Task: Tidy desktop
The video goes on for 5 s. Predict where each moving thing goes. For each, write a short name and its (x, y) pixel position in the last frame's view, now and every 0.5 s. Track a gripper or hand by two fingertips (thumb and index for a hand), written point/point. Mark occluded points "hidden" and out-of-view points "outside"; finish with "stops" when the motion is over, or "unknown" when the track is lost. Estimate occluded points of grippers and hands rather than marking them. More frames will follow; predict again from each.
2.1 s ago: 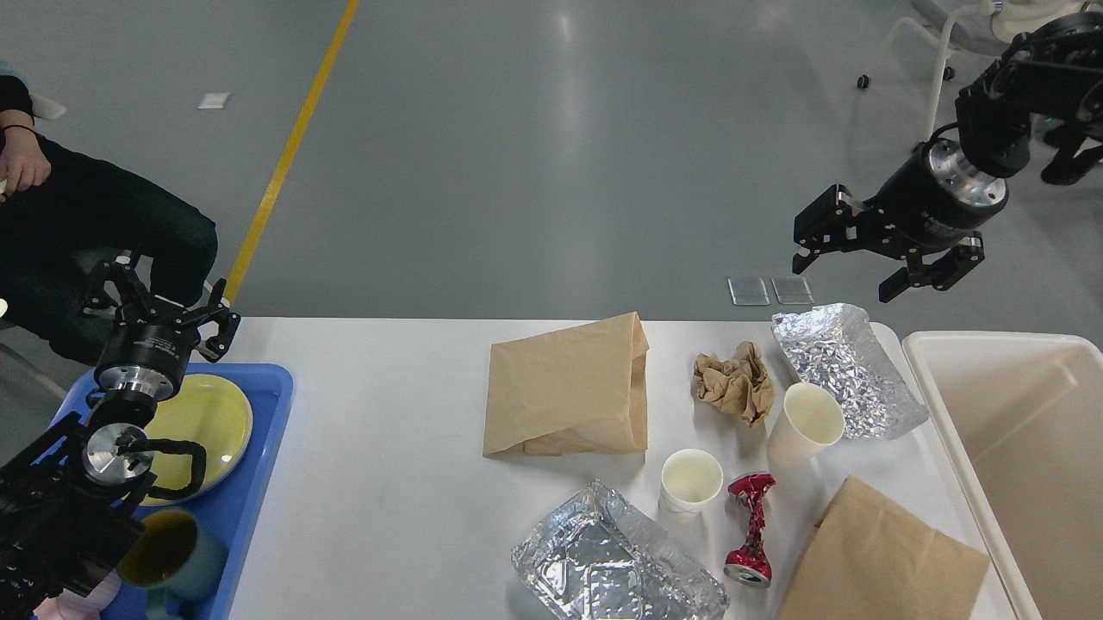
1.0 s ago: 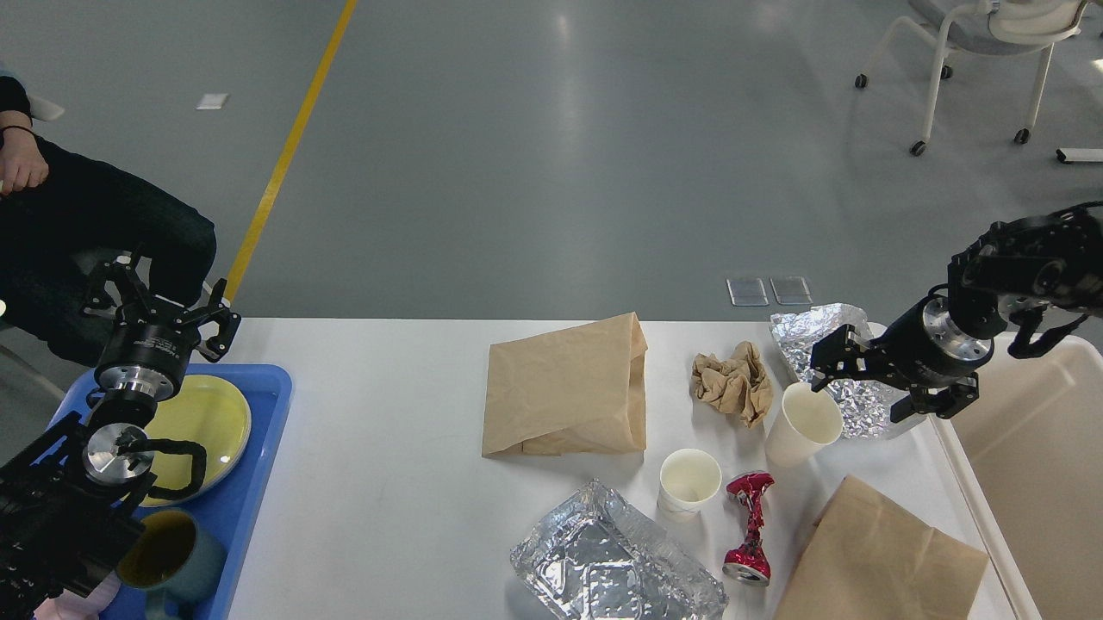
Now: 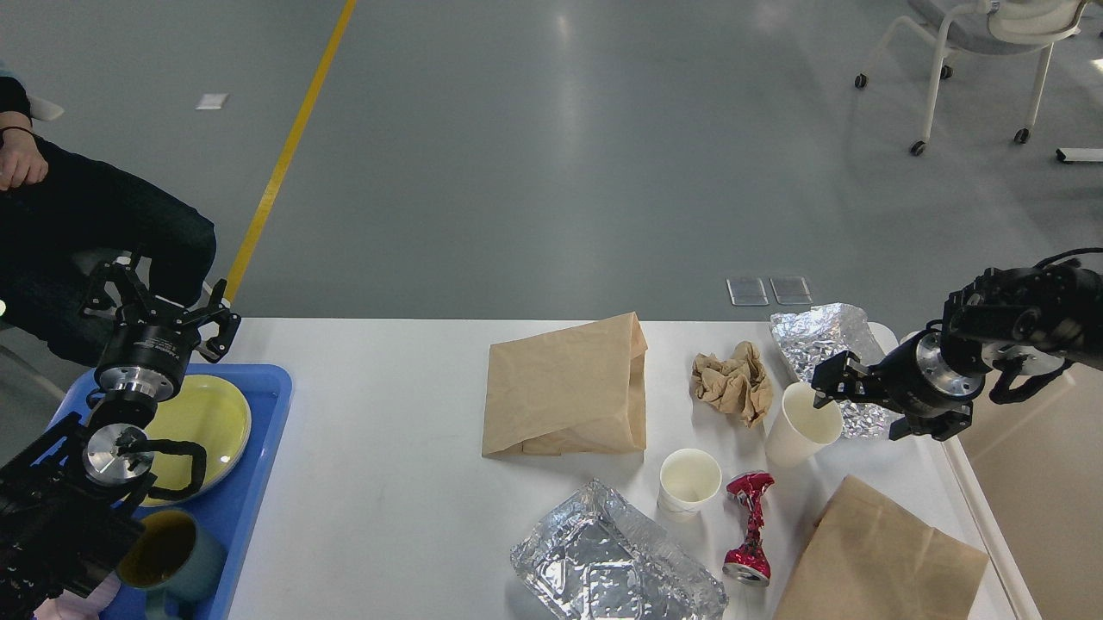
white paper cup: (803, 427) (803, 427) (800, 427) (810, 406) (851, 284) (956, 198) (1055, 196) hidden hidden hidden hidden
robot's right gripper: (814, 394)/(882, 423) (809, 395)/(876, 422) (822, 423)/(839, 431) (832, 418)/(832, 418) (876, 308)/(876, 308) (987, 144)/(987, 144) outside outside (1038, 286)/outside (888, 190)/(969, 214) (814, 219)/(907, 241)

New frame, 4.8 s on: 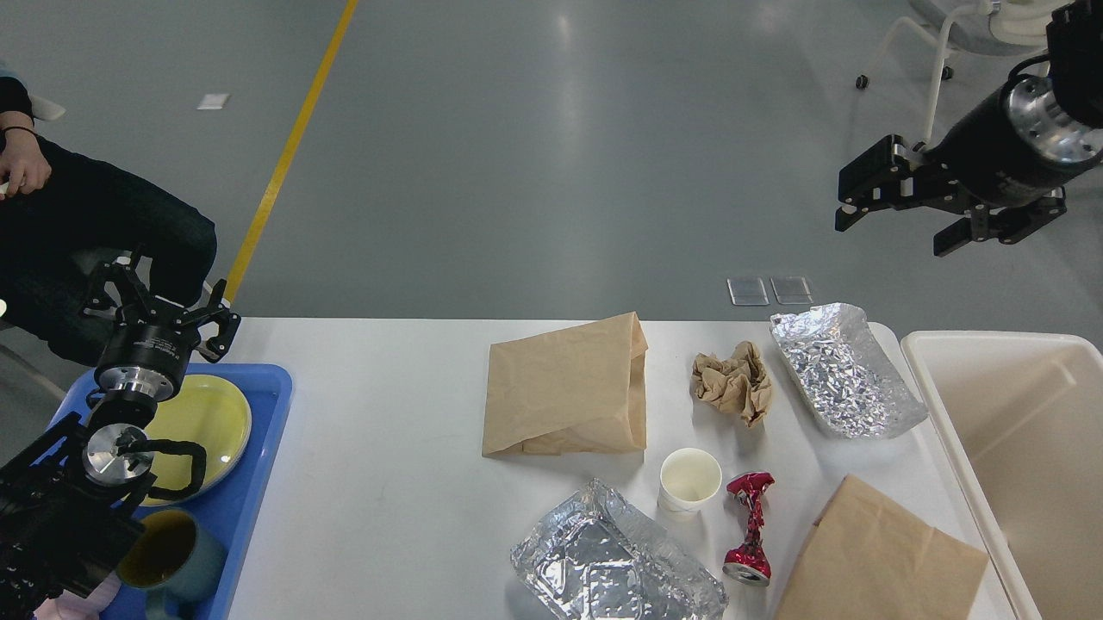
white paper cup: (689, 486) (689, 486) (689, 486) (689, 486) (692, 484) (699, 480) (729, 389) (852, 249) (1034, 301) hidden hidden
robot's right gripper: (835, 213)/(922, 235) (779, 327)/(865, 346) (698, 434)/(772, 447) (678, 463)/(745, 470) (725, 482)/(725, 482) (724, 480)/(724, 480) (731, 398)/(731, 398) (843, 202)/(843, 202) (1056, 310)/(1087, 333) (1062, 368)/outside (1021, 271)/(1100, 321)

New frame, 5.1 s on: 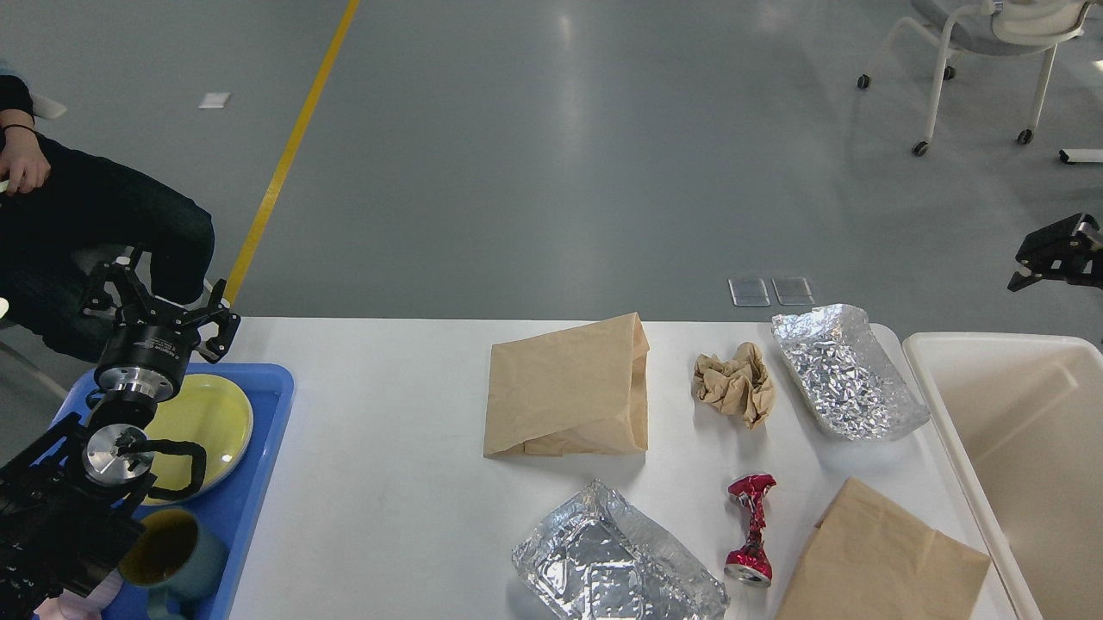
brown paper bag: (879, 567) (879, 567) (879, 567) (879, 567) (908, 573) (949, 514) (952, 333) (1013, 356) (1096, 476) (1032, 544) (1032, 544)
robot's right gripper: (1005, 277)/(1089, 325) (986, 431)/(1078, 477) (923, 544)/(1003, 600) (915, 570)/(978, 617) (958, 604)/(958, 604) (1026, 528)/(1026, 528) (1021, 273)/(1021, 273) outside outside outside (879, 176)/(949, 216)

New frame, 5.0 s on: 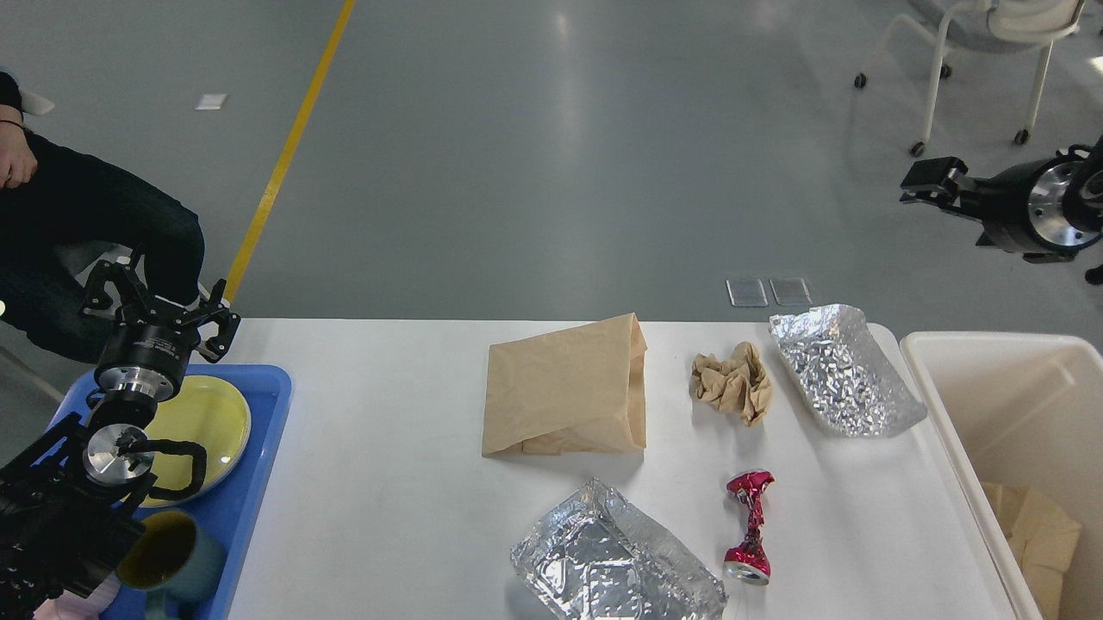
human hand: (0, 186)/(12, 188) (3, 189)/(17, 191) (12, 195)/(26, 196) stops
robot's right gripper: (882, 177)/(952, 217) (733, 166)/(814, 207) (620, 305)/(691, 331) (553, 345)/(619, 360) (543, 394)/(606, 414) (547, 383)/(611, 406) (578, 392)/(639, 416) (585, 389)/(639, 410) (592, 388)/(645, 409) (590, 386)/(643, 405) (598, 404)/(616, 410)

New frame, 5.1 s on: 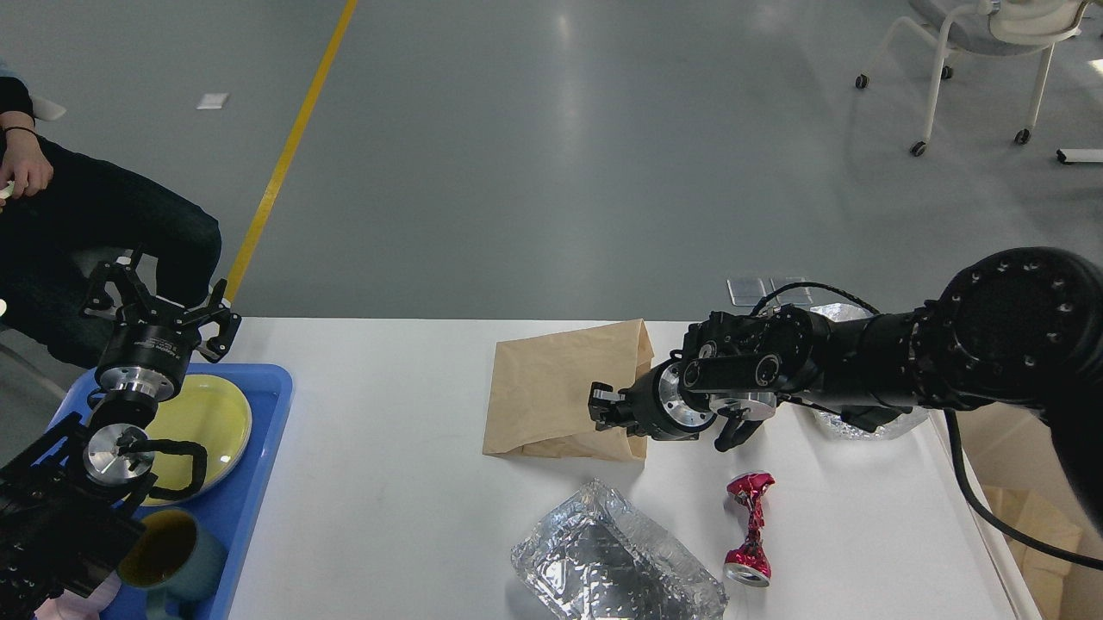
brown paper bag: (570, 394) (578, 396) (591, 394) (612, 265) (855, 259) (1047, 409) (1060, 514) (1044, 540) stops
human hand: (16, 195)/(31, 196) (14, 195)/(30, 196) (16, 195)/(31, 196) (17, 195)/(33, 195) (16, 195)/(32, 196) (18, 195)/(33, 195) (20, 194)/(35, 194) (15, 211)/(31, 212) (24, 227)/(38, 231) (36, 230)/(51, 237) (36, 233)/(51, 238)
robot's right gripper: (597, 413)/(615, 418) (606, 436)/(606, 436) (592, 394)/(592, 394) (621, 207)/(621, 207) (890, 215)/(890, 215) outside (1066, 432)/outside (986, 350)/(1045, 402) (817, 287)/(892, 315) (772, 293)/(859, 315) (862, 392)/(926, 438)

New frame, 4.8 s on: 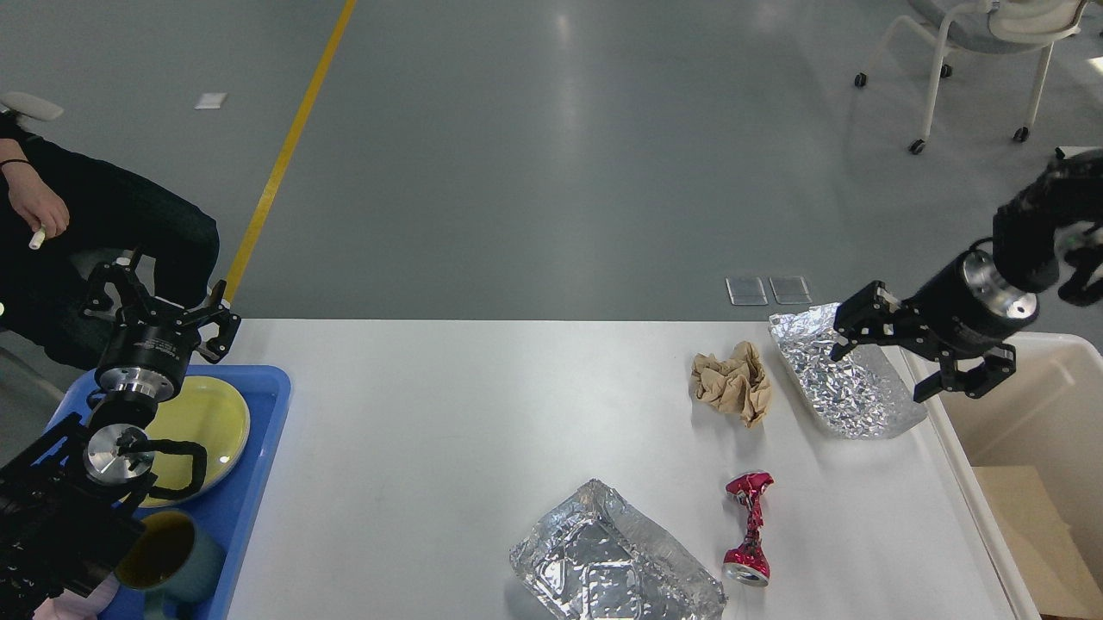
aluminum foil tray: (844, 372) (844, 372) (844, 372) (844, 372) (842, 372) (815, 351) (856, 273) (899, 146) (977, 316) (1028, 471) (1004, 476)
crumpled brown paper: (733, 384) (733, 384) (733, 384) (733, 384) (732, 384) (727, 407) (736, 412) stops
human hand: (38, 231)/(53, 238) (34, 234)/(47, 236) (12, 177)/(25, 181) (14, 183)/(29, 184) stops
robot's right gripper: (837, 357)/(908, 395) (874, 381)/(926, 433) (871, 388)/(916, 441) (879, 406)/(914, 448) (877, 424)/(877, 424) (866, 401)/(866, 401) (914, 324)/(914, 324) (975, 166)/(975, 166) outside outside (1011, 332)/(1055, 396)

